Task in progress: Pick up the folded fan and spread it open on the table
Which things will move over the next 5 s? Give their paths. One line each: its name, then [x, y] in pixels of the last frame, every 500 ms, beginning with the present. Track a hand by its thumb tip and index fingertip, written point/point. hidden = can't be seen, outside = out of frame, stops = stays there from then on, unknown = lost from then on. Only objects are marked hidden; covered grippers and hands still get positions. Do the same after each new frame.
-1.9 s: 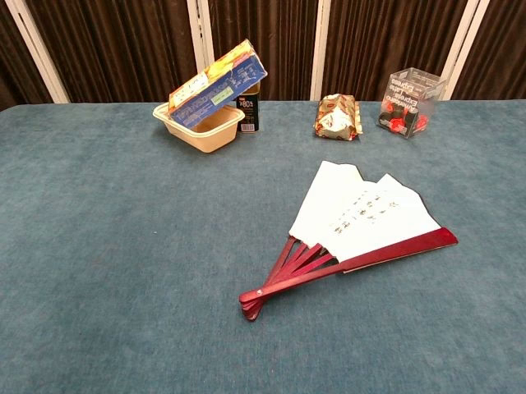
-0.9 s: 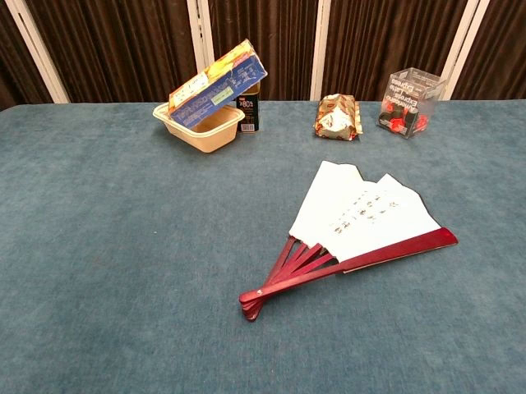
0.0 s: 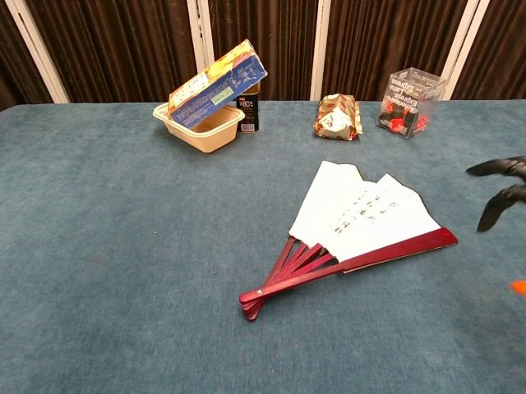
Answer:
paper folding fan with red ribs: [355, 228] [355, 228] [355, 228] [355, 228] [355, 228] [355, 228] [355, 228] [354, 227] [328, 196] [292, 154] [267, 121]
right hand: [511, 285]/[481, 229] [427, 312]/[410, 264] [391, 317]/[377, 277] [348, 319]/[339, 286] [338, 291]/[332, 264] [330, 295]/[323, 270] [319, 294]/[313, 269] [312, 277]/[307, 263] [307, 207]/[303, 197] [286, 123]/[286, 107] [263, 63]/[264, 42]

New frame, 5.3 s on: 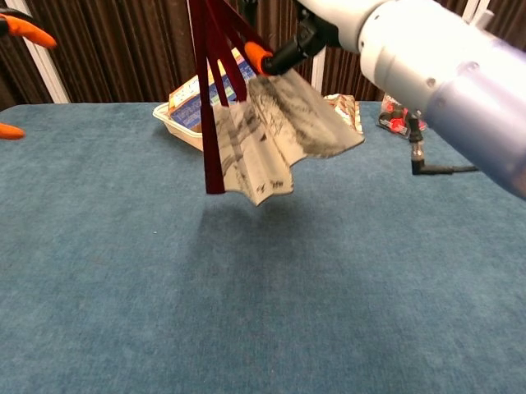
paper folding fan with red ribs: [262, 109] [249, 99] [250, 90] [246, 89] [245, 92] [248, 90] [276, 78] [314, 78] [322, 99] [321, 114] [302, 137]
left hand: [22, 134]/[54, 44] [100, 152]/[123, 96] [162, 164]/[175, 124] [193, 164]/[195, 126] [198, 151]/[191, 120] [178, 124]/[171, 94] [146, 93]/[143, 65] [134, 86]/[133, 61] [147, 103]/[146, 77] [147, 116]/[147, 92] [131, 129]/[131, 108]
right hand: [249, 47]/[251, 26] [239, 29]/[242, 8] [236, 19]/[238, 0] [230, 16]/[232, 0] [242, 16]/[244, 0] [278, 17]/[278, 0] [339, 17]/[334, 0] [390, 29]/[382, 11] [416, 61]/[408, 47] [432, 91]/[424, 82] [440, 135]/[420, 124]

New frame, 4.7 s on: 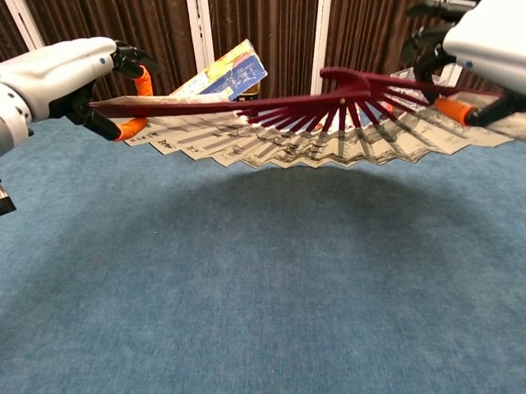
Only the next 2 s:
paper folding fan with red ribs: [321, 118] [291, 152] [265, 200] [265, 214] [265, 214]
left hand: [145, 121]/[146, 98] [120, 139]/[127, 110] [93, 177]/[127, 101] [58, 163]/[95, 73] outside
right hand: [437, 103]/[430, 96] [448, 161]/[411, 139] [482, 240]/[381, 164] [493, 239]/[394, 158] outside

